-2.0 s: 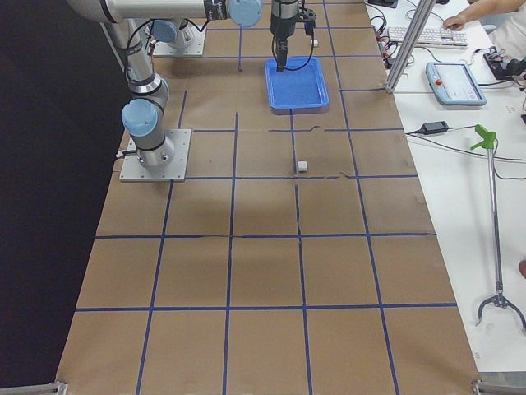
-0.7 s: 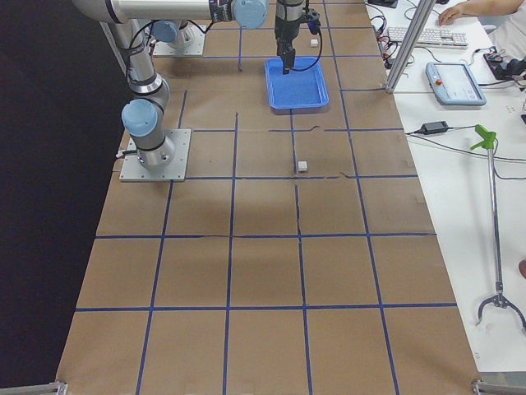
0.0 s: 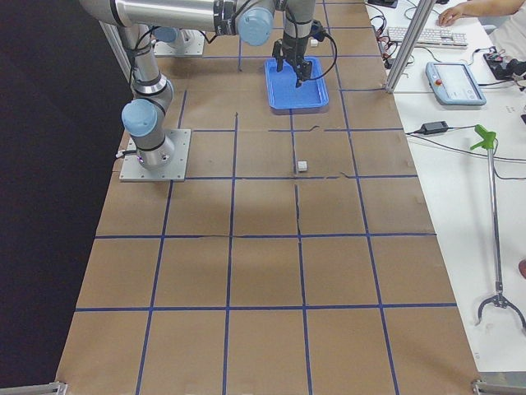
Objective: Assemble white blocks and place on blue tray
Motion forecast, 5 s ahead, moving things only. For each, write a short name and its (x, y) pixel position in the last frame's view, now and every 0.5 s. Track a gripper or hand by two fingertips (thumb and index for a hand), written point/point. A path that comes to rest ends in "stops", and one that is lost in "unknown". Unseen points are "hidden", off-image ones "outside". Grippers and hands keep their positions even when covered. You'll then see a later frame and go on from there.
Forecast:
white block: (314, 43) hidden hidden (314, 43) (314, 41) (315, 39) (311, 45) (304, 57) (297, 68) (293, 75) (291, 78)
robot's left gripper: outside/(290, 4) (311, 6)/(313, 16) (318, 28)/(319, 38) (315, 39)/(316, 49) (315, 39)/(315, 47) (316, 39)/(316, 43) (315, 41)/(313, 45) (309, 57)/(303, 59) (300, 72)/(294, 73) (296, 79)/(289, 79) (295, 82)/(287, 82)
robot's right gripper: (280, 71)/(297, 86) (290, 97)/(314, 107) (297, 126)/(322, 130) (301, 144)/(325, 146) (300, 156)/(323, 157) (299, 163)/(321, 163) (294, 163)/(316, 162) (292, 164)/(313, 164) (293, 166)/(310, 166) (299, 167)/(308, 167) (307, 156)/(316, 155)

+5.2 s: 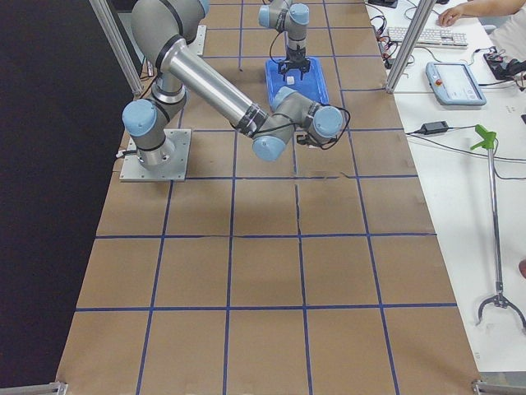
human hand: (445, 25)/(438, 23) (446, 24)/(439, 22) (447, 23)/(439, 21) (447, 23)/(440, 20) (448, 22)/(441, 20) (448, 23)/(441, 21) (449, 22)/(441, 20) (450, 21)/(442, 18) (451, 21)/(443, 17) (460, 14)/(453, 11) (456, 12)/(449, 9)
robot's left gripper: (299, 80)/(286, 80) (304, 58)/(286, 61) (291, 23)/(272, 26) (285, 5)/(269, 11) outside/(277, 3) outside outside outside stops
robot's right gripper: (308, 144)/(317, 144) (307, 123)/(316, 122) (303, 98)/(311, 97) (300, 82)/(308, 82) (295, 85)/(303, 86) (292, 85)/(299, 85) (290, 85)/(297, 85) stops

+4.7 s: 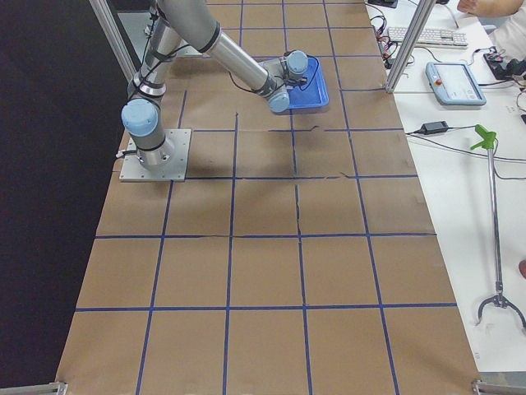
human hand: (464, 12)/(457, 8) (451, 12)/(444, 10) (449, 13)/(442, 11) (469, 16)/(463, 12) (460, 18)/(455, 14) (451, 20)/(446, 17) (458, 18)/(452, 15) (467, 13)/(461, 11) (457, 12)/(450, 10) (446, 10)/(439, 9) outside
robot's right gripper: (286, 85)/(293, 86) (287, 84)/(294, 85) (287, 84)/(294, 85) (286, 84)/(294, 84) (286, 84)/(293, 85) (286, 85)/(293, 85) (286, 84)/(294, 85) (285, 82)/(298, 84) (288, 75)/(307, 80) (295, 72)/(314, 80) (300, 67)/(316, 80)

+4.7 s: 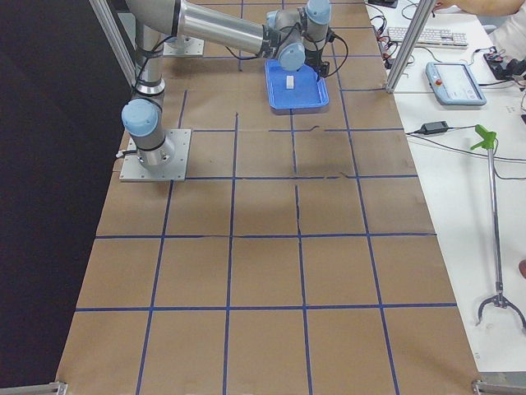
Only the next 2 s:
human hand: (441, 9)/(434, 9) outside outside outside (460, 21)/(453, 18)
robot's right gripper: (299, 71)/(317, 80) (297, 63)/(310, 78) (288, 55)/(289, 73) (283, 55)/(282, 71) (284, 54)/(282, 71)

